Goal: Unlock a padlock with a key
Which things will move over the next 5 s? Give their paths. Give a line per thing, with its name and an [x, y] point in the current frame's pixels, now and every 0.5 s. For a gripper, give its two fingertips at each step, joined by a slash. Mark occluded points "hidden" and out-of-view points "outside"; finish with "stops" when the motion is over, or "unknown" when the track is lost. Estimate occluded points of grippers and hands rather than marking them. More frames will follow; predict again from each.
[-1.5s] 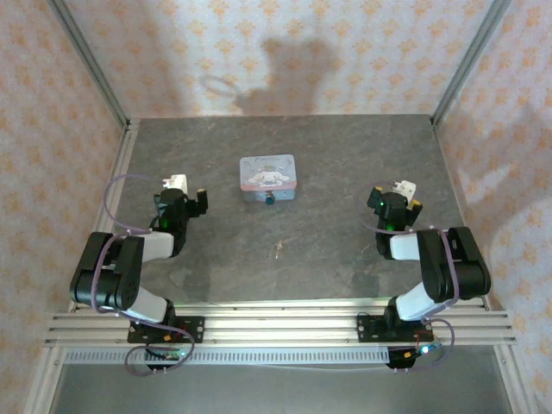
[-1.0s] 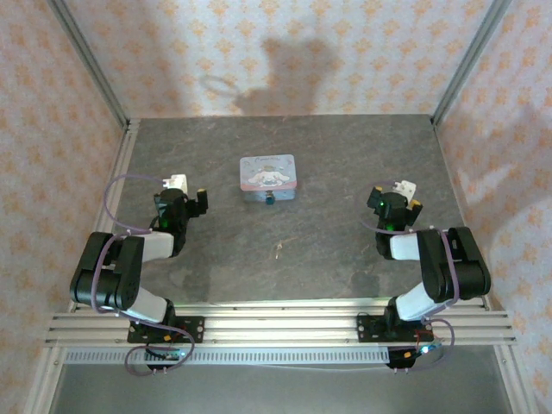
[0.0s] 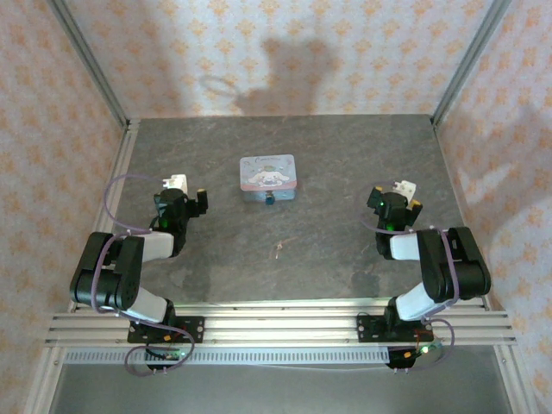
robot's left gripper: [171, 191]/[201, 190] [172, 190]/[202, 190] [182, 192]/[207, 191] [238, 240]/[260, 245] [278, 239]/[287, 243] [277, 244]/[282, 246] [278, 246]/[283, 248] [283, 247]/[283, 247] [277, 252]/[277, 252] [281, 252]/[281, 252] [284, 246]/[284, 246]
robot's right gripper: [377, 192]/[407, 196] [377, 191]/[408, 195] [385, 172]/[410, 181] [334, 233]/[352, 237] [325, 238]/[343, 241] [324, 240]/[342, 243] [322, 240]/[340, 244] [315, 238]/[332, 243] [302, 234]/[315, 242] [299, 233]/[310, 241] [294, 235]/[302, 241]

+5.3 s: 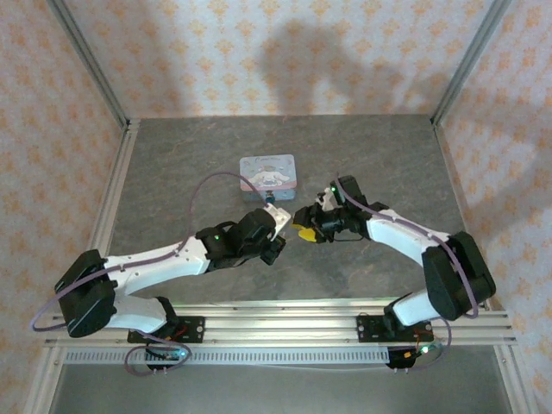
small metal keys on a ring: [285, 235] [285, 237] [286, 237] [286, 238] [286, 238] [285, 235] [283, 236] [283, 236] [283, 230] [278, 221] [272, 215]
robot's left gripper: [283, 241]/[283, 241] [283, 242]/[283, 242] [284, 244]/[284, 244] [286, 242]/[286, 242] [284, 244]/[284, 244] [283, 242]/[283, 242] [282, 241]/[282, 241] [280, 240]/[280, 240] [258, 234]/[275, 243] [258, 223]/[268, 231] [263, 220]/[272, 226]
robot's right gripper: [289, 228]/[297, 234] [287, 231]/[293, 235] [283, 235]/[289, 238] [283, 235]/[287, 238] [284, 235]/[284, 235] [283, 231]/[290, 235] [282, 235]/[287, 237] [282, 236]/[282, 236] [287, 224]/[287, 224] [282, 219]/[282, 219] [275, 213]/[275, 212]

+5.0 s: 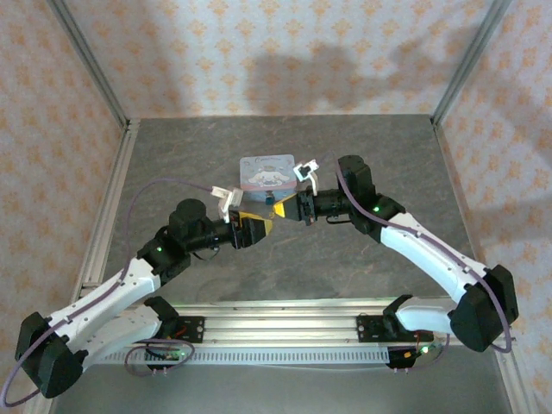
small metal keys on a ring: [272, 215] [269, 216] [269, 217] [264, 218] [245, 226] hidden hidden hidden hidden hidden hidden
blue and pink cartoon tin box: [268, 178] [268, 178] [268, 178] [268, 178] [268, 178] [268, 177] [267, 175] [266, 173] [266, 171] [271, 177] [282, 202]
small blue padlock: [270, 198] [270, 198] [270, 198] [270, 198] [270, 198] hidden hidden hidden [266, 191] [272, 198] [281, 226]
robot's left gripper: [263, 220]/[272, 226] [266, 218]/[270, 221] [267, 221]/[269, 222] [265, 222]/[265, 222] [241, 231]/[242, 231] [223, 236]/[224, 236] [217, 218]/[217, 218] [221, 207]/[221, 207] [223, 176]/[223, 176] [237, 173]/[237, 173] [252, 203]/[252, 203]
robot's right gripper: [275, 213]/[275, 212] [270, 215]/[270, 215] [270, 215]/[270, 214] [270, 215]/[270, 214] [272, 207]/[287, 203] [263, 216]/[283, 213] [266, 201]/[284, 199] [267, 196]/[281, 195] [291, 169]/[308, 171] [292, 160]/[307, 163] [313, 195]/[328, 198]

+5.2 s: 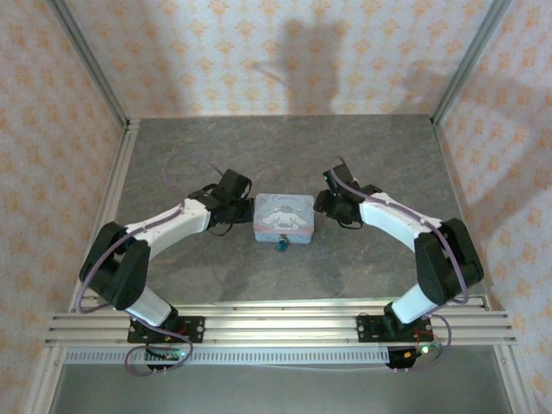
robot's left gripper: [249, 212]/[249, 212] [226, 224]/[226, 224] [220, 246]/[220, 246] [221, 249]/[221, 249] [221, 251]/[221, 251] [221, 252]/[221, 252] [221, 254]/[221, 254] [222, 255]/[222, 255] [227, 257]/[227, 257] stops
robot's right gripper: [316, 208]/[334, 212] [316, 224]/[333, 224] [279, 246]/[294, 243] [276, 246]/[290, 244] [274, 243]/[288, 241] [275, 242]/[283, 240] [272, 245]/[277, 244] [269, 250]/[274, 249] [269, 249]/[282, 246] [268, 239]/[282, 237] [271, 243]/[284, 240]

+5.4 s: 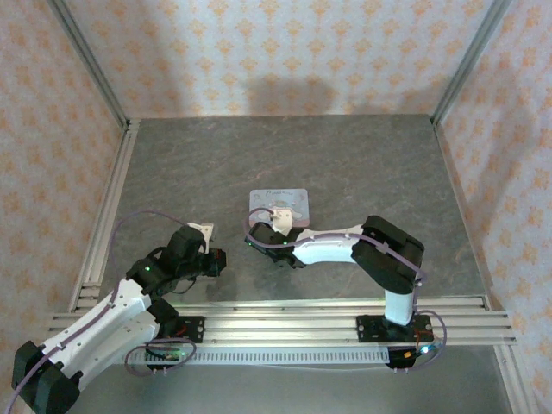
small metal keys on a ring: hidden hidden hidden [248, 262] [250, 267] [257, 265] [265, 260] [273, 253] [281, 247] [280, 249] [285, 252]
blue and pink cartoon tin box: [279, 213] [279, 212] [277, 217] [275, 220] [272, 219] [271, 217] [275, 217] [282, 218] [290, 220] stops
robot's left gripper: [227, 258]/[227, 258] [228, 259]/[228, 259] [233, 261]/[233, 261] [245, 261]/[245, 262] [248, 269]/[248, 269] [255, 269]/[255, 269] [266, 258]/[266, 258] [276, 255]/[276, 255] [281, 253]/[281, 253] [279, 254]/[279, 254] [285, 260]/[285, 260]
robot's right gripper: [270, 242]/[283, 239] [272, 242]/[278, 240] [267, 247]/[271, 246] [264, 250]/[268, 249] [262, 251]/[265, 251] [259, 247]/[262, 247] [276, 244]/[279, 244] [286, 244]/[289, 245] stops

